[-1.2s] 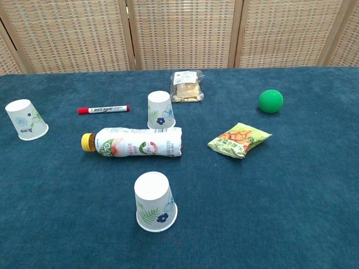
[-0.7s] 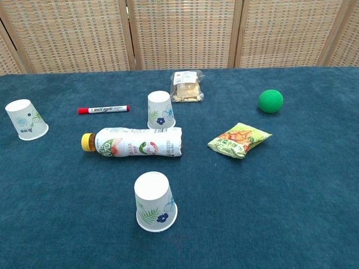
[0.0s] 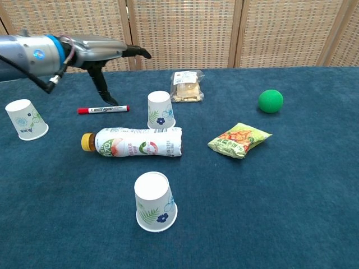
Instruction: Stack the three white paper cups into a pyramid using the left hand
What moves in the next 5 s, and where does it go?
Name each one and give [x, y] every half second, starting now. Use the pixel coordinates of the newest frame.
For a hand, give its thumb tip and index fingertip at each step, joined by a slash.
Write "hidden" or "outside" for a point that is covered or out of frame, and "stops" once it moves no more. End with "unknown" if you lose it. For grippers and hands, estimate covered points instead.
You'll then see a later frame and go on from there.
white floral paper cup: [160, 111] [160, 111] [160, 96] [111, 79] [67, 122] [78, 176] [95, 194] [104, 199] stops
left robot hand: [117, 105]/[150, 57] [143, 117]/[167, 87] [151, 103]/[166, 78] [102, 88]/[118, 63] [56, 131]/[76, 106] [65, 184]/[89, 161] [62, 174]/[95, 137] [39, 133]/[83, 72] [2, 123]/[31, 78] [15, 126]/[34, 99] [21, 119]/[31, 100]

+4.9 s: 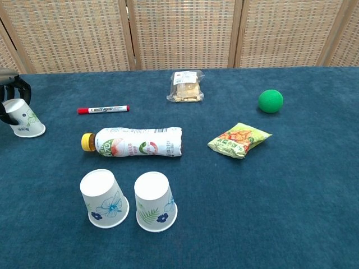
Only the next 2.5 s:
white floral paper cup: [24, 118] [44, 96] [73, 119] [100, 161] [113, 164] [121, 166]
left robot hand: [17, 123]/[27, 105] [36, 103]/[48, 81] [58, 127]/[84, 98] [81, 170]/[116, 141] [94, 173]/[136, 138] [94, 174]/[171, 113]

